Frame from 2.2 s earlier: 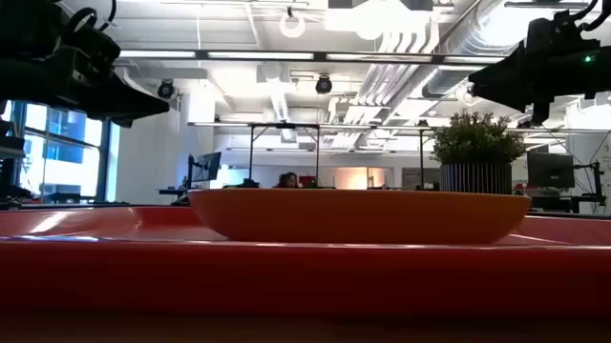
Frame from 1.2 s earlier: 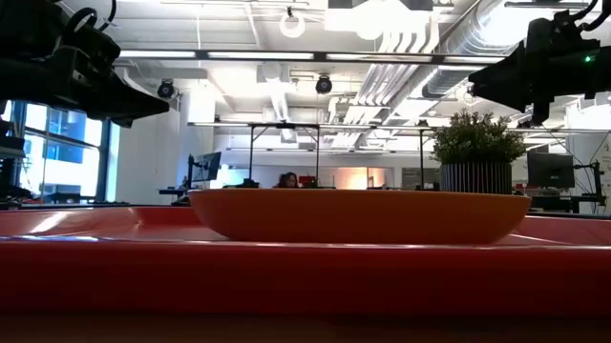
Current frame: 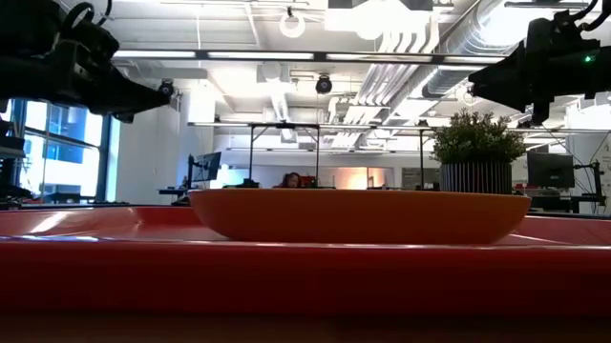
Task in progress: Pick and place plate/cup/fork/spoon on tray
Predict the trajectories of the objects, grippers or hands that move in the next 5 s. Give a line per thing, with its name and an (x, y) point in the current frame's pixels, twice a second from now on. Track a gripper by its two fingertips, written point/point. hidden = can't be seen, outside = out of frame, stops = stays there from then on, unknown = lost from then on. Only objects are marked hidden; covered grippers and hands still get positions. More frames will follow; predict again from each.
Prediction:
robot's left gripper: (170, 99)/(170, 99) (172, 41)/(172, 41) (199, 56)/(199, 55) (234, 99)/(233, 96) (283, 130)/(282, 122) (291, 147)/(292, 137) (285, 160)/(287, 153) (260, 157)/(264, 151) (254, 168)/(258, 162) (243, 179)/(248, 175) (227, 188)/(236, 183)
robot's right gripper: (468, 80)/(472, 92) (468, 80)/(472, 92) (463, 110)/(469, 125) (455, 123)/(465, 135) (434, 129)/(441, 144) (386, 149)/(396, 155) (331, 151)/(340, 152) (333, 192)/(339, 190) (338, 218)/(342, 216) (340, 218)/(341, 218) (319, 209)/(321, 208)

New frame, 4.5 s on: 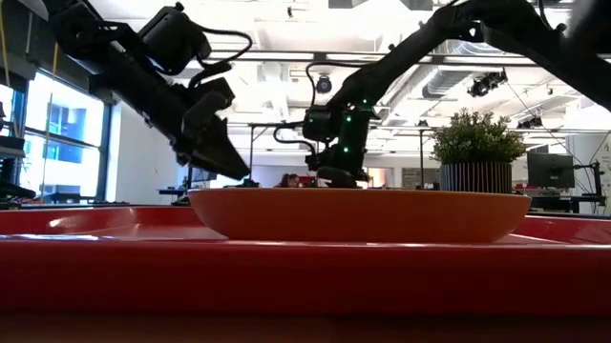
fork with peach handle: hidden hidden (262, 179) (308, 155) (337, 111) (337, 84) (334, 76) (317, 81) (247, 121) (189, 129) (171, 154)
robot's left gripper: (243, 179)/(248, 175) (227, 188)/(236, 183) (218, 177)/(227, 168) (220, 167)/(229, 159) (296, 105)/(303, 97) (323, 77)/(332, 68) (327, 69)/(332, 64) (331, 71)/(332, 71) (254, 112)/(254, 112) (206, 106)/(206, 106) (173, 152)/(173, 152)
robot's right gripper: (340, 218)/(341, 218) (319, 209)/(321, 208) (297, 195)/(299, 192) (345, 183)/(348, 183) (362, 149)/(366, 149) (369, 130)/(375, 128) (362, 124)/(367, 122) (355, 128)/(364, 127) (349, 128)/(360, 127) (345, 125)/(357, 125) (335, 125)/(345, 127)

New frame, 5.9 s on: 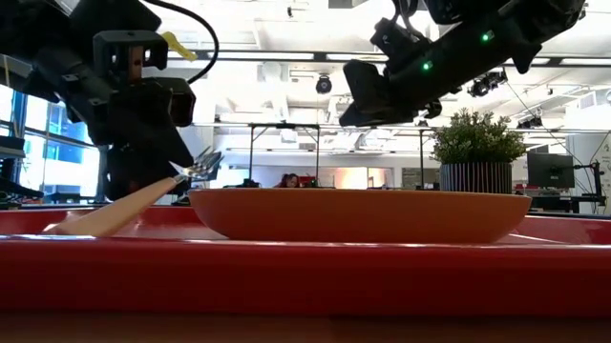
fork with peach handle: (138, 198) (131, 210) (124, 222) (120, 229) stops
spoon with yellow handle: hidden hidden hidden hidden hidden hidden hidden hidden (177, 165) (169, 140) (148, 150)
robot's left gripper: (184, 189)/(187, 167) (173, 182)/(171, 158) (178, 201)/(179, 185) (166, 152)/(172, 153) (143, 181)/(147, 183) (129, 204)/(139, 210) (131, 213)/(136, 218) (142, 215)/(143, 215) (194, 173)/(194, 173) (205, 133)/(205, 133) (180, 138)/(181, 137)
robot's right gripper: (343, 122)/(355, 124) (342, 123)/(354, 124) (344, 117)/(356, 117) (349, 113)/(361, 111) (351, 117)/(363, 114) (354, 123)/(365, 119) (354, 122)/(365, 119) (354, 122)/(365, 119) (354, 130)/(366, 128) (354, 133)/(364, 131) (352, 134)/(362, 133)

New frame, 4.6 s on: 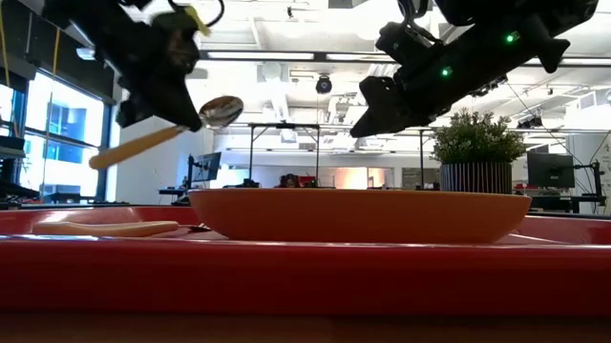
spoon with yellow handle: (167, 133) (143, 158) (116, 190) (99, 213) (100, 228) stops
robot's left gripper: (200, 129)/(200, 128) (184, 140)/(185, 139) (163, 194)/(165, 193) (149, 203)/(155, 200) (156, 151)/(169, 134) (101, 72)/(89, 42) (42, 28)/(17, 5) outside outside outside outside
robot's right gripper: (354, 133)/(364, 131) (351, 133)/(362, 132) (349, 130)/(360, 129) (350, 127)/(362, 127) (348, 130)/(359, 130) (337, 146)/(343, 151) (356, 164)/(363, 174) (360, 163)/(368, 175) (363, 169)/(370, 178) (356, 174)/(363, 180) (355, 176)/(361, 183)

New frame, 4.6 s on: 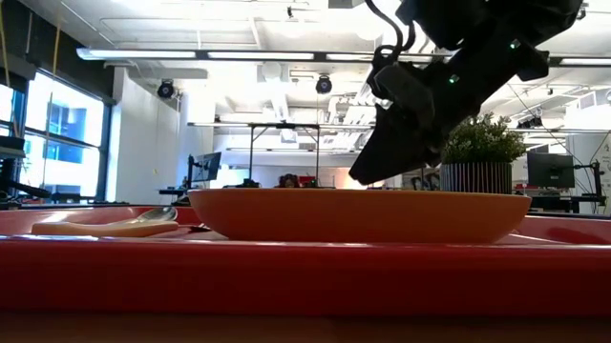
orange plate: (359, 216) (359, 216) (359, 216) (359, 216) (359, 216) (359, 216) (359, 216) (359, 216) (357, 216) (349, 216) (340, 216)
orange cup: hidden hidden hidden hidden hidden (170, 88) (325, 92) (401, 126) (431, 160) (421, 175) (420, 173)
robot's left gripper: outside outside outside outside (71, 56)/(70, 56) (174, 73)/(173, 72) (308, 76)/(309, 76) (385, 106)/(385, 106) (420, 147)/(420, 147) (405, 163)/(405, 163) (409, 148)/(409, 148)
robot's right gripper: (355, 175)/(362, 181) (355, 176)/(361, 183) (354, 176)/(361, 181) (353, 175)/(361, 181) (361, 117)/(371, 125) (400, 93)/(413, 102) (423, 108)/(435, 114) (419, 27)/(431, 31) (432, 38)/(445, 41) (432, 39)/(444, 43) (432, 41)/(445, 46)

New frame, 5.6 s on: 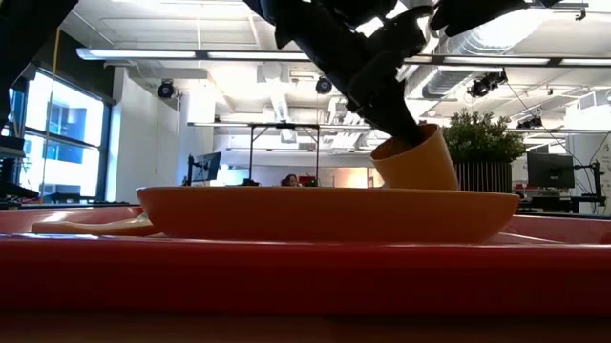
orange cup: (419, 171) (435, 174) (460, 178) stops
robot's left gripper: (419, 146)/(421, 146) (429, 134)/(434, 132) (431, 132)/(438, 131) (420, 111)/(425, 107) (298, 33)/(296, 26) outside outside (222, 7)/outside (219, 42)/(216, 35) (184, 5)/(183, 3) (154, 10)/(154, 10)
robot's right gripper: (435, 30)/(447, 36) (434, 30)/(447, 36) (434, 29)/(446, 35) (430, 33)/(442, 39) (414, 35)/(428, 41) (340, 29)/(348, 40) outside outside/(404, 14) (433, 40)/(433, 51) (466, 36)/(466, 38) (483, 77)/(483, 77)

